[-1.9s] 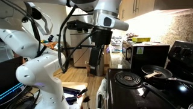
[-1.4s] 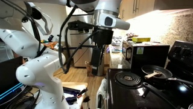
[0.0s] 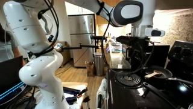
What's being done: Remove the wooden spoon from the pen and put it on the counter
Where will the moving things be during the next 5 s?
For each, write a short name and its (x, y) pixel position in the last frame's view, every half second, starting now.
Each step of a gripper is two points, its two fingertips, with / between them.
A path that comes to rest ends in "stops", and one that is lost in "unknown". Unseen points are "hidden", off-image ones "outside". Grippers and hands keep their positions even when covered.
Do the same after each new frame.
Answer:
wooden spoon: (153, 74) (153, 74) (153, 74) (153, 74) (153, 74) (153, 74) (153, 74) (155, 74) (161, 68) (164, 66) (167, 65)
gripper: (143, 73)/(133, 66) (145, 70)/(134, 64) (149, 70)/(136, 63) (152, 72)/(139, 66) (156, 78)/(142, 73) (156, 82)/(142, 77) (155, 82)/(145, 78) (153, 81)/(149, 79) (157, 75)/(153, 73) (163, 70)/(158, 68) (159, 72)/(154, 69)

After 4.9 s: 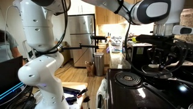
wooden spoon: (167, 65) (165, 67) (145, 60) (140, 59) (131, 58) (123, 58) (122, 58) (121, 59) (120, 60) (120, 60) (118, 60)
gripper: (160, 71)/(155, 69) (150, 74)/(146, 71) (138, 67)/(134, 65) (133, 65)/(129, 63) (128, 64)/(125, 62) (122, 65)/(119, 63) stops

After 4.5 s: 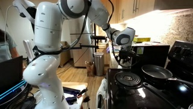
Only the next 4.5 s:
wooden spoon: (120, 60) (119, 60) (117, 61) (116, 62) stops
gripper: (122, 65)/(119, 65) (121, 64)/(118, 64) (120, 65)/(117, 65) (121, 67)/(118, 67) (122, 67)/(117, 66) (124, 65)/(116, 64) (123, 65)/(115, 63) (120, 65)/(112, 62) (122, 66)/(114, 63) (128, 69)/(119, 65)

